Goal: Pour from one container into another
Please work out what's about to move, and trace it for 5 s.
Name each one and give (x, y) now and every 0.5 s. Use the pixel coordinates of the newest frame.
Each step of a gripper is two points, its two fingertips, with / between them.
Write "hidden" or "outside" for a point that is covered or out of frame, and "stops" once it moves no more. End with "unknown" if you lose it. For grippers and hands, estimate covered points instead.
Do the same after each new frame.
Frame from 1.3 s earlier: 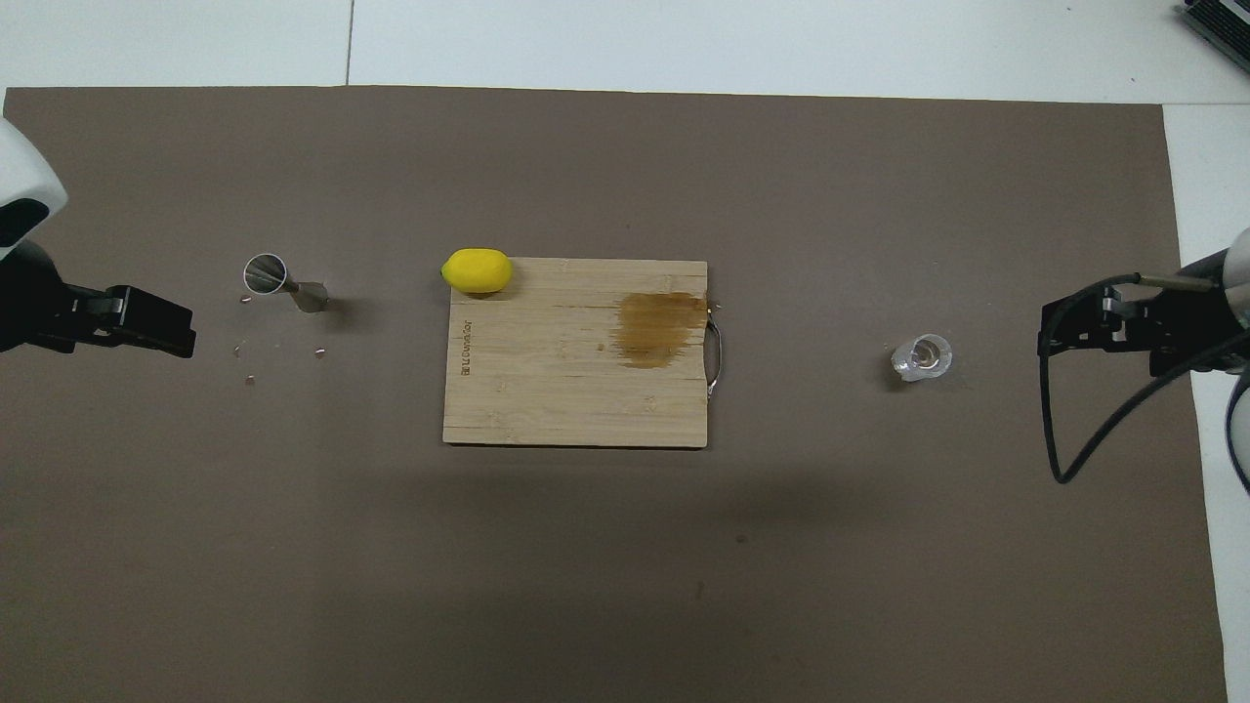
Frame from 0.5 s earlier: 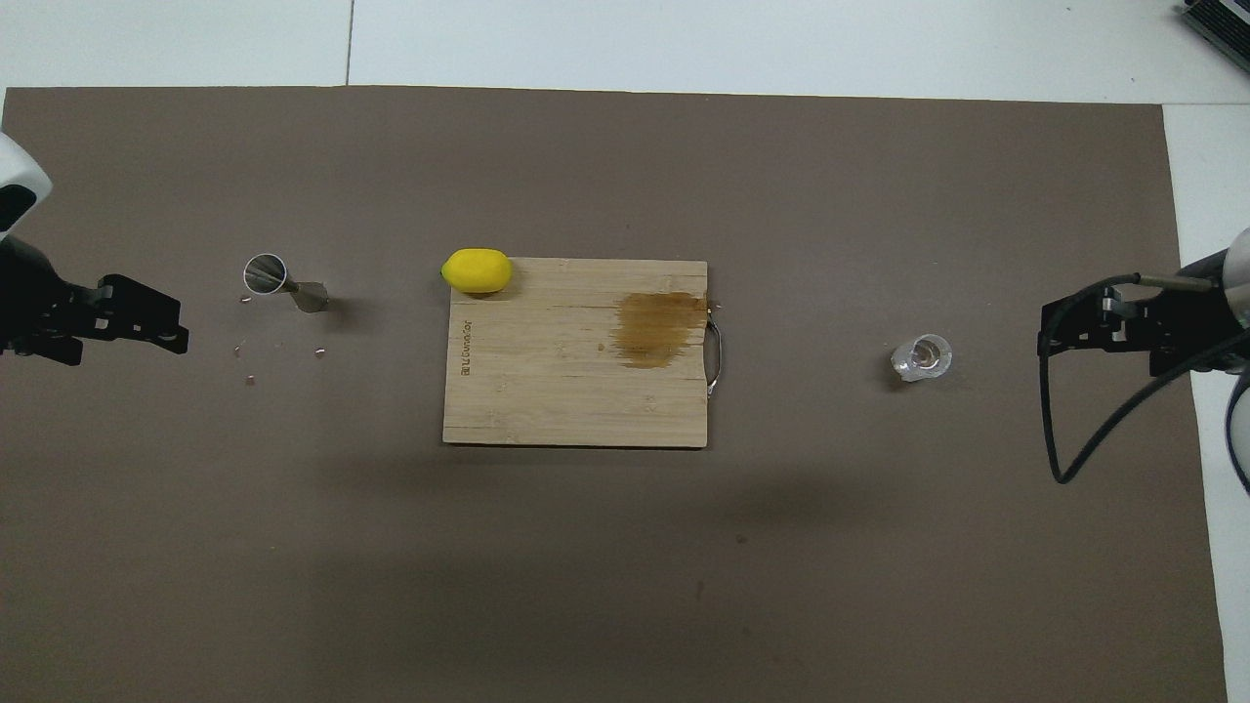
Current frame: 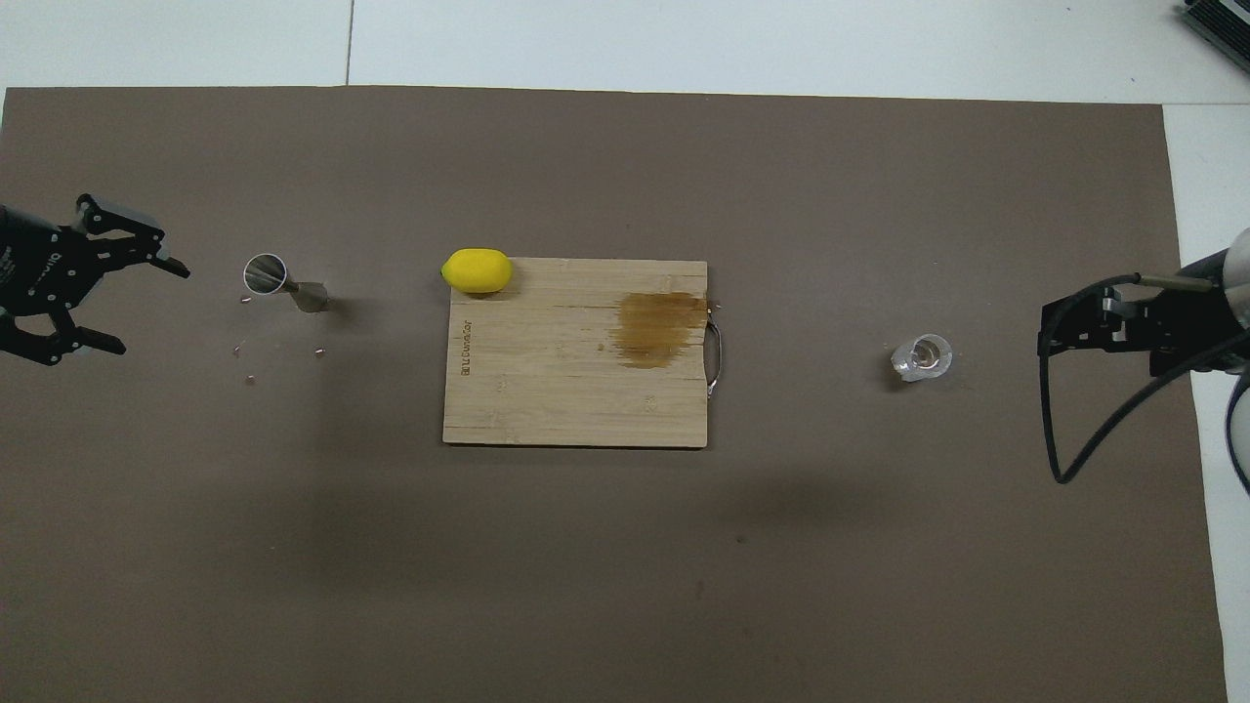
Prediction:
robot's left gripper: (179, 273)/(118, 342) (176, 244)/(167, 330) (195, 261)/(199, 337) (210, 249)/(228, 319) (233, 260)/(256, 327) (245, 249)/(271, 315) (252, 244)/(279, 310) (252, 243)/(279, 309) (256, 242)/(283, 307) stops

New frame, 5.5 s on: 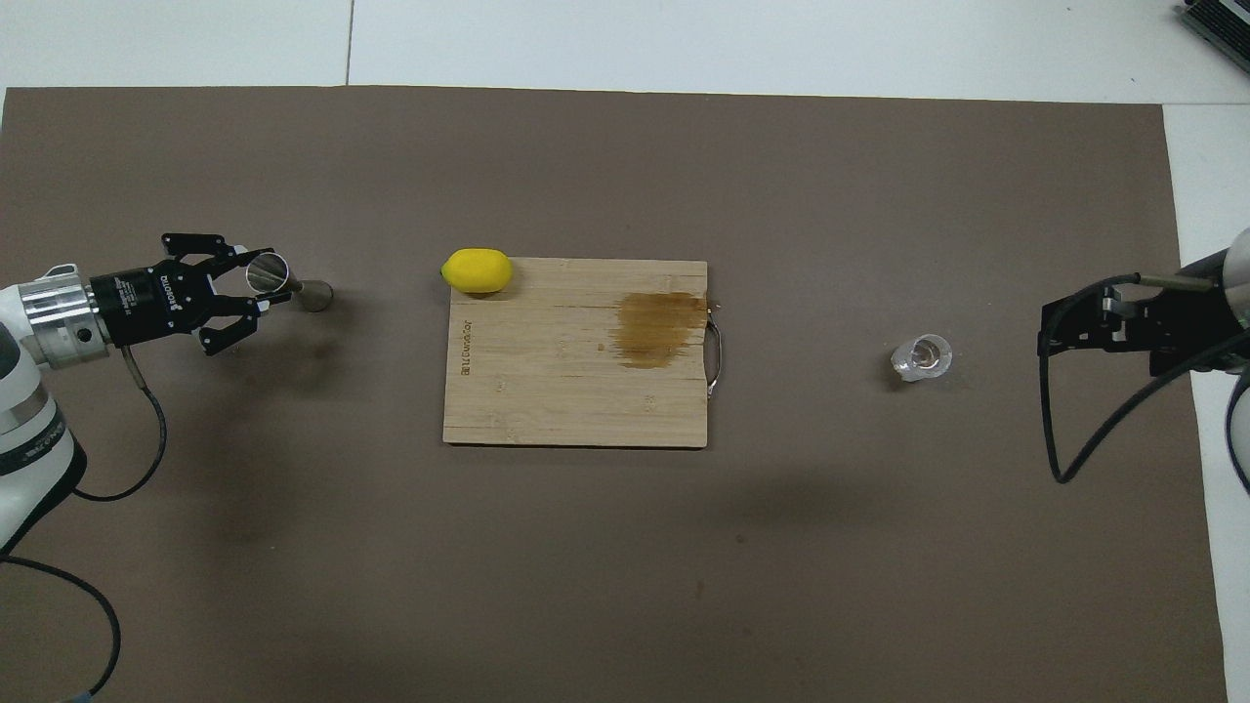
metal jigger: (289, 283) (345, 260) (440, 237) (535, 233) (593, 262) (628, 293) (635, 302) (632, 306) stops
robot's left gripper: (270, 254)/(285, 289) (315, 226)/(328, 265) (427, 196)/(444, 237) (534, 199)/(557, 236) (588, 234)/(614, 268) (619, 269)/(643, 302) (630, 279)/(654, 311) (625, 278)/(649, 310) (607, 265)/(653, 324) (612, 240)/(661, 305) (579, 211)/(613, 287)
robot's right gripper: (1150, 363)/(1045, 344) (1150, 363)/(1045, 344) (1150, 363)/(1045, 344) (1150, 364)/(1045, 344) (1152, 363)/(1047, 344) (1151, 358)/(1048, 337) (1133, 369)/(1041, 322) (1100, 347)/(1047, 275) (1061, 347)/(1032, 272) (1010, 364)/(993, 293) (987, 386)/(971, 319)

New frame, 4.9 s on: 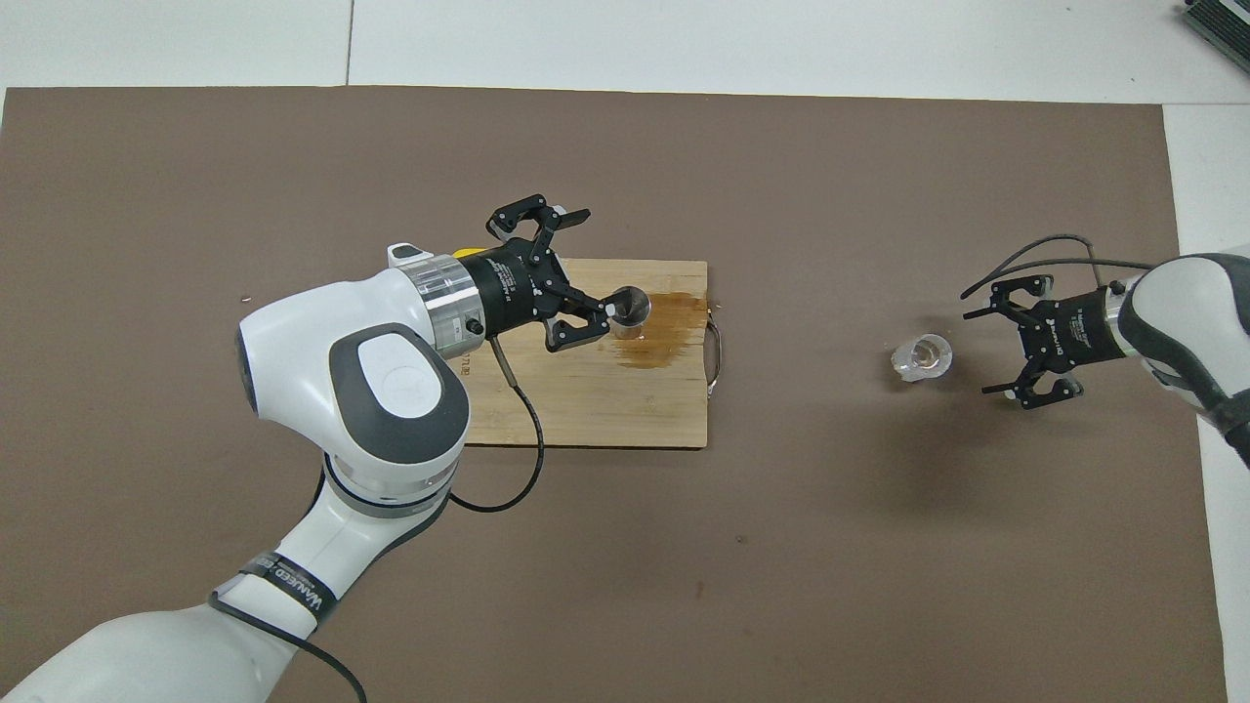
small clear glass: (922, 357) (922, 357) (922, 357) (922, 360) (917, 354) (883, 318) (813, 279) (747, 272) (698, 273) (674, 286) (660, 301)
robot's left gripper: (585, 213)/(623, 287) (518, 192)/(534, 276) (449, 177)/(455, 263) (348, 160)/(340, 248) (246, 210)/(201, 286) (214, 267)/(127, 301) (210, 331)/(104, 335) (182, 358)/(69, 361) stops
robot's right gripper: (989, 383)/(972, 316) (967, 389)/(952, 324) (935, 391)/(922, 326) (924, 392)/(913, 338) (923, 375)/(916, 340) (883, 334)/(878, 296) (816, 305)/(813, 265) (755, 297)/(753, 258) (707, 296)/(705, 256) (693, 307)/(687, 267) (692, 311)/(682, 273)

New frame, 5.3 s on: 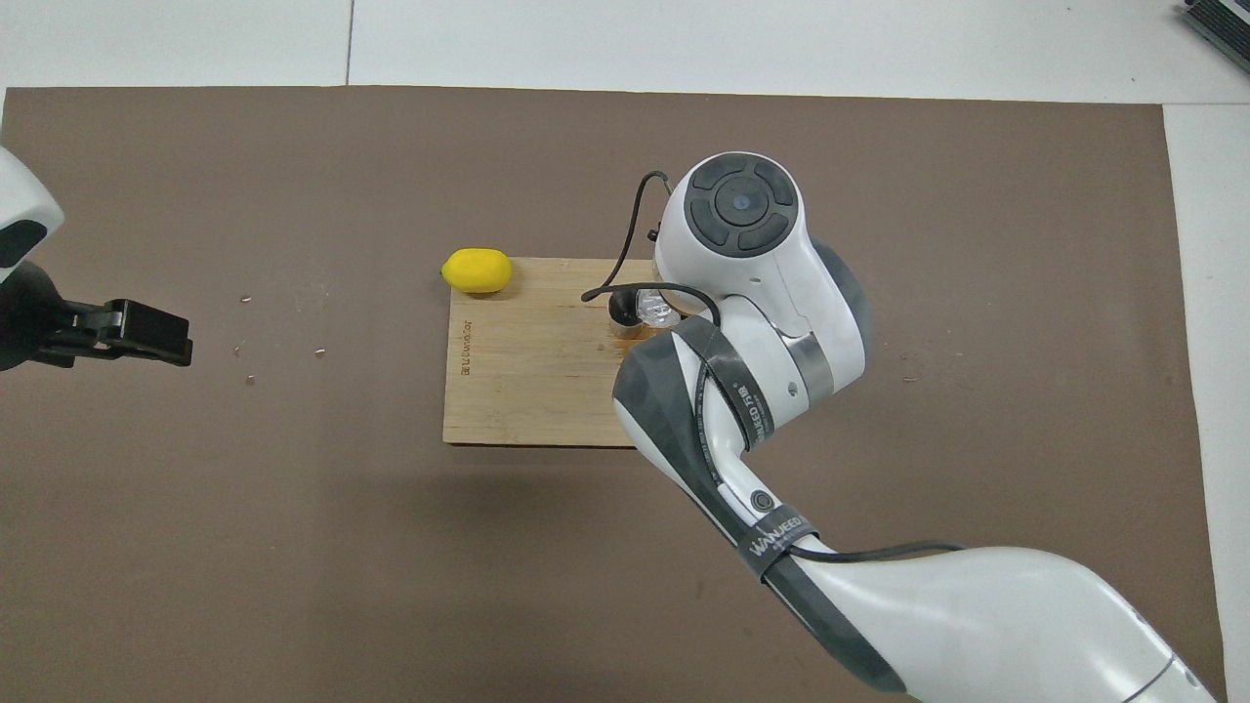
small clear glass: (656, 307) (654, 307) (645, 305) (649, 292) (690, 277) (779, 281) (861, 317) (906, 343) stops
robot's right gripper: (692, 314)/(680, 275) (694, 313)/(682, 274) (684, 309)/(671, 271) (684, 303)/(673, 264) (703, 291)/(693, 251) (783, 298)/(773, 260) (863, 334)/(856, 297) (902, 360)/(898, 325) (913, 377)/(911, 322) (963, 383)/(948, 317) (979, 378)/(926, 331)

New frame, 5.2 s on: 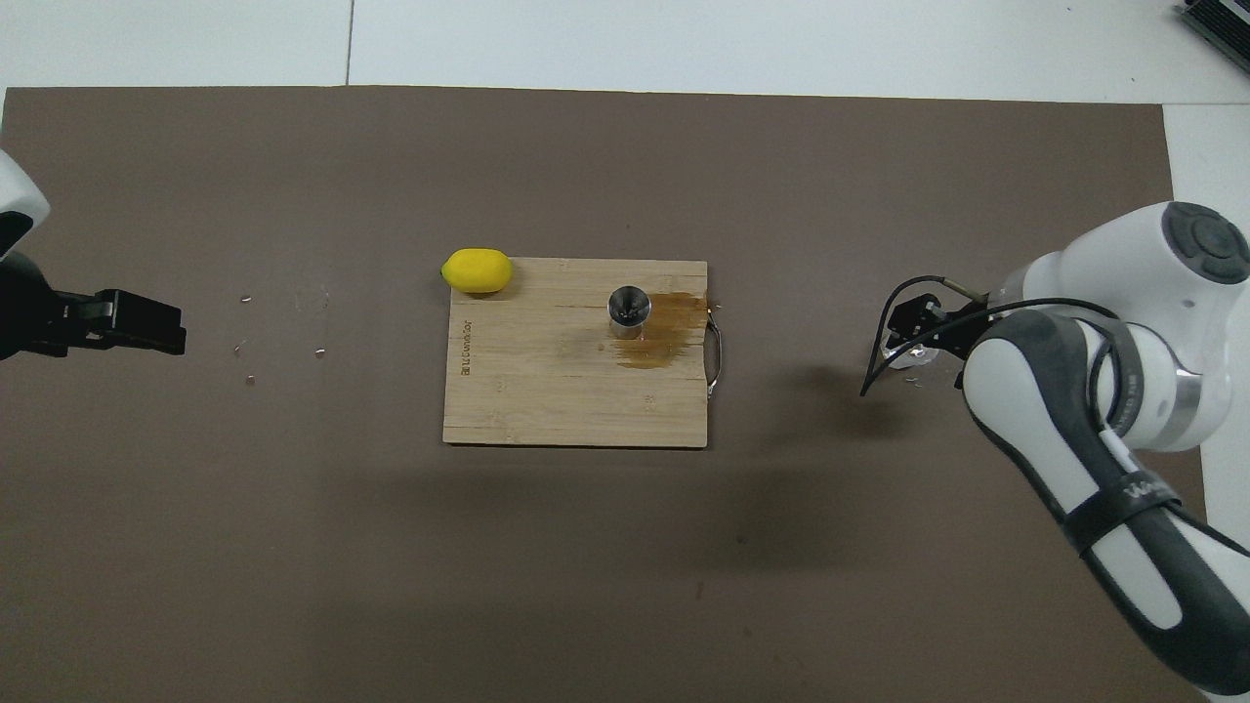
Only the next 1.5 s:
robot's right gripper: (957, 375)/(894, 339) (972, 363)/(893, 341) (1118, 340)/(1015, 314) (1127, 338)/(1023, 321)

